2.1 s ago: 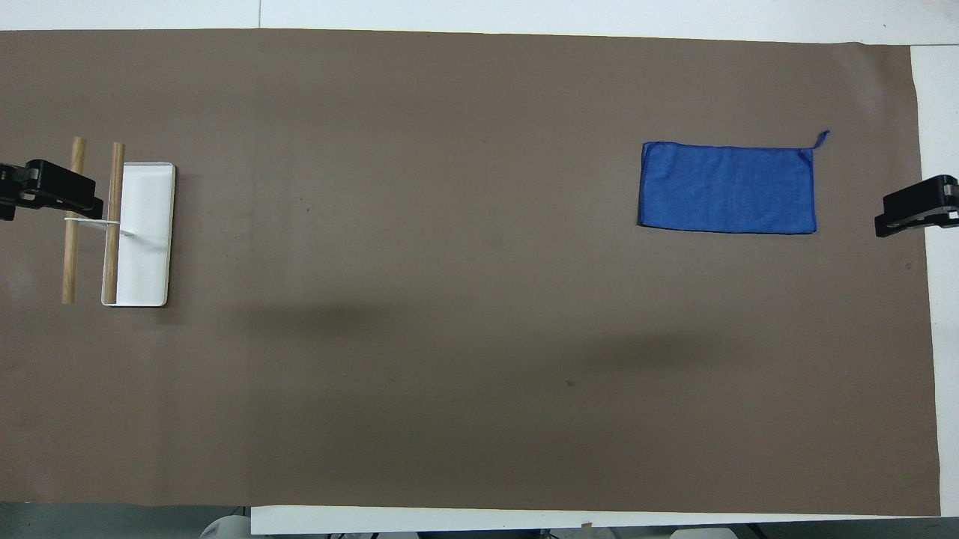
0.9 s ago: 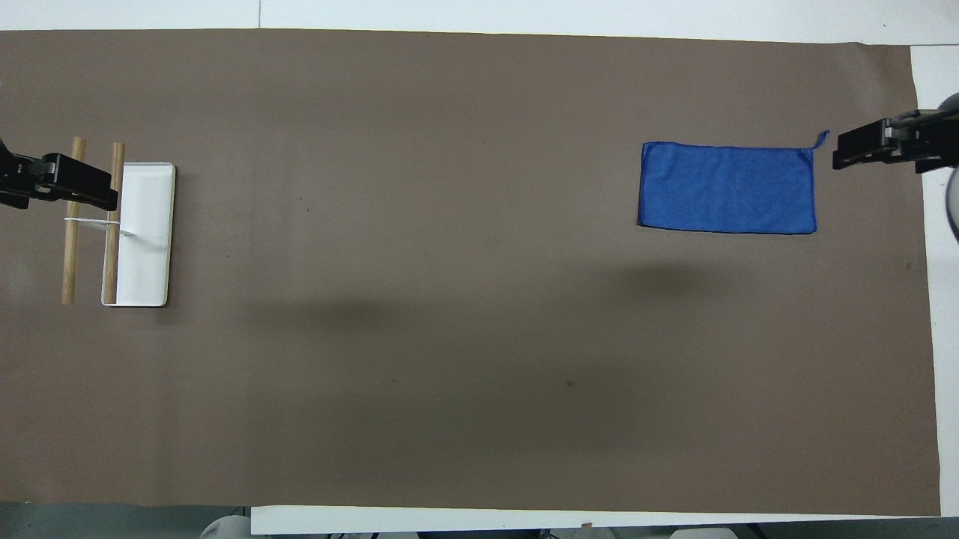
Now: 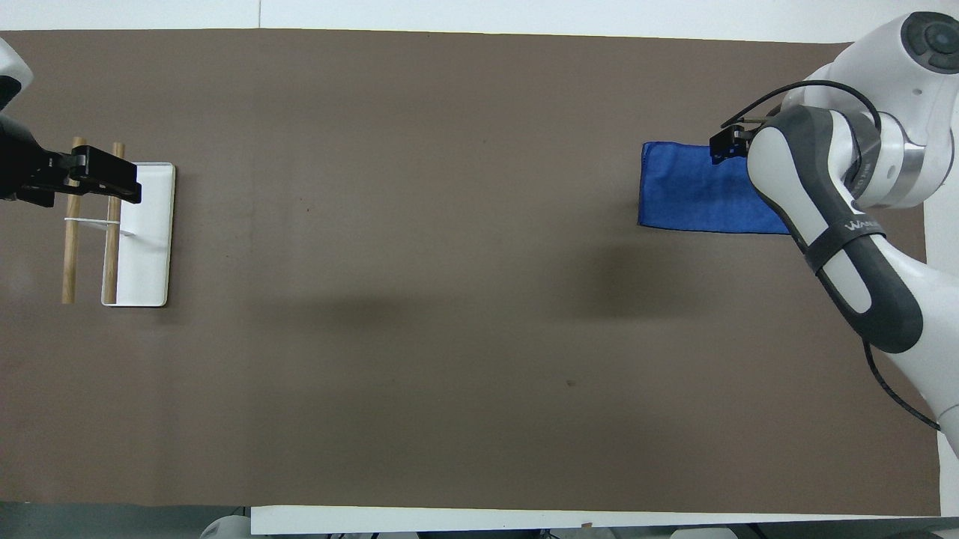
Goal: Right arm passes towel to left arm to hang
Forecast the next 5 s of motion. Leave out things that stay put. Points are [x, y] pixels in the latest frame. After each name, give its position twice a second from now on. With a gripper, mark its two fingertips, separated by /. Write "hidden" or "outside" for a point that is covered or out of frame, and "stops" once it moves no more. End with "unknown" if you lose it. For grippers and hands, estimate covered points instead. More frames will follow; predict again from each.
blue towel: [728, 187] [728, 187] [728, 187] [727, 187] [709, 200] [624, 222] [496, 236] [397, 239] [356, 240] stops
robot's left gripper: [129, 195]/[48, 199] [139, 201]/[58, 210] [142, 204]/[60, 214] [143, 205]/[62, 215] [143, 204]/[64, 217] [162, 196]/[87, 228] [194, 173]/[152, 241] [240, 184]/[224, 259] [284, 187]/[275, 256] [296, 186]/[288, 253] [301, 198]/[294, 263]
robot's right gripper: [770, 160]/[716, 159] [754, 179]/[706, 178] [746, 184]/[702, 183] [733, 186]/[710, 186] [723, 193]/[721, 193] [649, 203]/[647, 202] [519, 198]/[517, 196] [409, 206]/[408, 203] [387, 208]/[386, 205] stops

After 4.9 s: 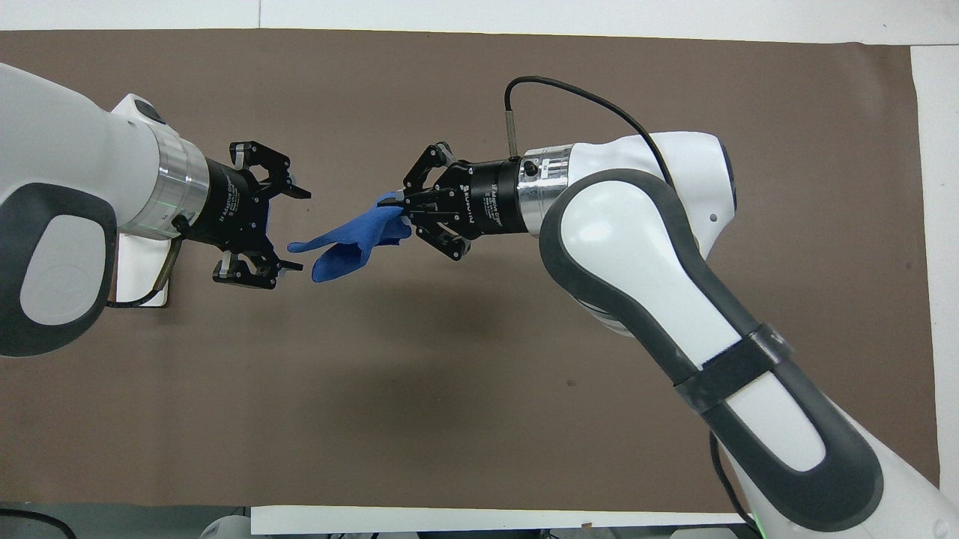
blue towel: [355, 240] [355, 240] [355, 239] [357, 237] [360, 232] [291, 220] [246, 242] [166, 241] [104, 212] [86, 208] [90, 211]
robot's left gripper: [299, 198]/[292, 264] [321, 195]/[314, 259] [328, 209]/[324, 253] [329, 223]/[329, 228] [321, 217]/[321, 218] [269, 204]/[269, 205] [203, 221]/[203, 222] [117, 228]/[117, 230] [29, 198]/[30, 199] outside outside
robot's right gripper: [382, 209]/[382, 207] [382, 210]/[382, 207] [383, 210]/[382, 208] [383, 210]/[382, 208] [385, 217]/[380, 201] [462, 225]/[426, 172] [648, 175]/[592, 151] [887, 184]/[803, 177] outside/[958, 244] outside/[942, 240] outside/[938, 244]

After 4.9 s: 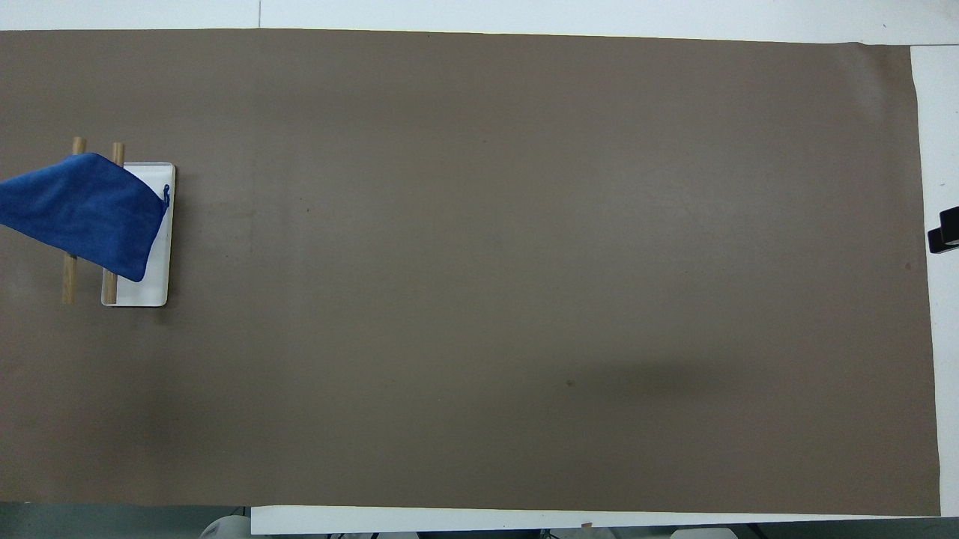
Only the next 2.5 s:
blue towel: [90, 211] [92, 214] [104, 217] [112, 219] stops
robot's left gripper: outside outside outside [10, 181]/outside [81, 153]/[13, 172] [83, 171]/[10, 185]

